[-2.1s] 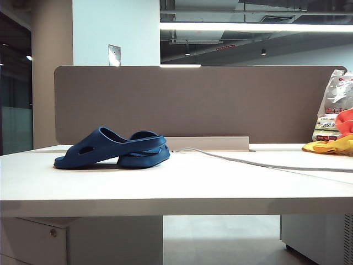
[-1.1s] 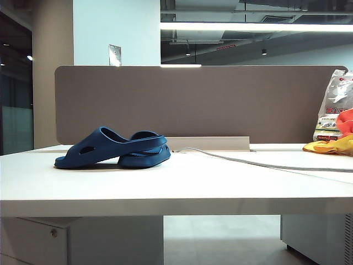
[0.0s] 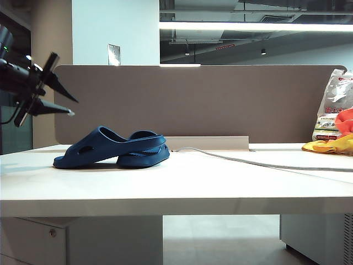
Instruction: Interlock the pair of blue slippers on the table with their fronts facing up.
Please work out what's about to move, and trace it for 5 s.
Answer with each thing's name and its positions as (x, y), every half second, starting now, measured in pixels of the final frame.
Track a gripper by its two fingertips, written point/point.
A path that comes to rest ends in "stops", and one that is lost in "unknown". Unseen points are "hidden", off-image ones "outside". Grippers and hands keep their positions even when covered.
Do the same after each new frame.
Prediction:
blue slipper: (106, 148) (106, 148) (106, 148) (110, 147) (102, 126) (79, 89) (57, 80) (58, 61) (61, 54) (57, 50) (57, 48)
robot's left gripper: (77, 109)/(83, 99) (69, 139)/(77, 130) (76, 147)/(83, 137) (84, 149)/(85, 147) (77, 110)/(77, 108) (59, 52)/(60, 50) (39, 35)/(41, 33) (41, 5)/(42, 3) (47, 7)/(48, 5) outside outside
robot's right gripper: outside outside outside outside outside (316, 25)/(316, 26) (226, 54)/(230, 61) (202, 81)/(206, 97) (164, 94)/(170, 108) (177, 71)/(184, 84) (169, 115)/(181, 124)

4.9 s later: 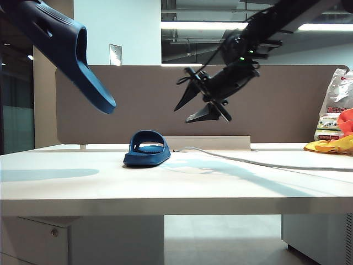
robot's right gripper: (173, 110)/(183, 122) (162, 114)/(176, 114) (152, 136)/(165, 134) (157, 141)/(158, 141) (157, 147)/(160, 146) (139, 138)/(151, 132) (150, 144)/(160, 136) (158, 137)/(158, 137) (154, 141)/(154, 141) (152, 89)/(162, 104) (144, 112)/(150, 128)

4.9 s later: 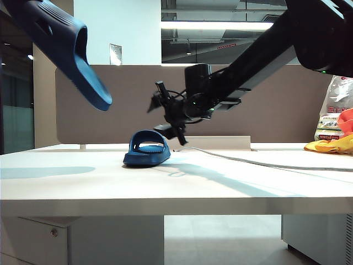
blue slipper: (147, 150) (147, 150) (149, 150) (154, 149) (159, 149) (165, 149) stops
robot's right gripper: (147, 114)/(153, 130) (142, 116)/(146, 132) (157, 128)/(159, 143) (163, 133)/(163, 137) (173, 129)/(173, 138) (175, 137)/(175, 137) (154, 138)/(154, 138) (139, 102)/(139, 102) (187, 113)/(187, 113) (187, 120)/(195, 116) (180, 132)/(194, 125)

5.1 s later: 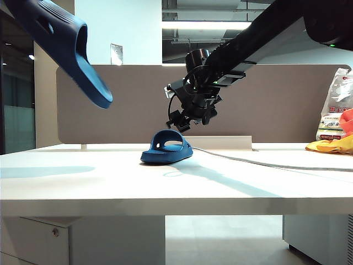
blue slipper: (58, 45) (58, 45) (57, 45) (57, 47) (57, 47) (54, 53) (54, 53) (60, 51) (76, 44) (87, 45) (97, 43)
blue slipper: (166, 149) (166, 149) (166, 149) (171, 149) (172, 149) (160, 142) (150, 143) (149, 115) (147, 98) (144, 78) (143, 71)
robot's left gripper: outside outside outside outside outside (45, 2)/(47, 0) (46, 0)/outside (45, 1)/outside outside outside outside
robot's right gripper: (180, 131)/(193, 124) (175, 140)/(189, 132) (175, 140)/(187, 133) (181, 140)/(187, 137) (183, 142)/(185, 141) (170, 133)/(171, 133) (163, 144)/(165, 143) (173, 105)/(174, 104) (166, 101)/(167, 101) (162, 80)/(163, 80) (161, 79)/(162, 80)

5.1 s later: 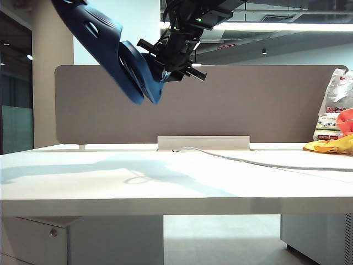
blue slipper: (99, 43) (105, 43) (87, 43) (86, 42) (85, 40) (83, 39) (77, 38) (90, 41) (91, 42) (91, 44) (90, 45)
blue slipper: (143, 71) (148, 68) (165, 94) (154, 118) (143, 141) (135, 154) stops
robot's right gripper: (161, 79)/(162, 80) (161, 77)/(162, 78) (186, 98)/(187, 98) (188, 130)/(189, 130) (167, 139)/(171, 139) (130, 141)/(149, 146) (151, 105)/(162, 111) (186, 96)/(190, 107) (177, 112)/(181, 123) (163, 120)/(170, 129) (164, 131)/(173, 141)

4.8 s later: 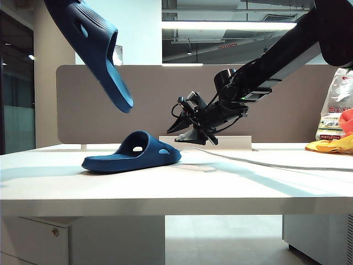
blue slipper: (90, 45) (90, 45) (90, 45) (89, 47) (89, 48) (89, 47) (89, 47) (89, 47) (89, 47) (89, 47) (70, 50)
blue slipper: (134, 154) (134, 154) (132, 154) (131, 155) (131, 153) (128, 154) (124, 154) (120, 153) (118, 154) (117, 154) (132, 140)
robot's left gripper: outside outside outside outside outside outside outside outside outside outside (63, 1)/outside
robot's right gripper: (165, 132)/(172, 140) (163, 134)/(172, 144) (157, 133)/(164, 145) (157, 133)/(167, 146) (157, 134)/(168, 145) (153, 140)/(162, 154) (150, 136)/(155, 151) (142, 131)/(148, 147) (141, 141)/(147, 153) (141, 148)/(141, 148) (151, 134)/(152, 135)

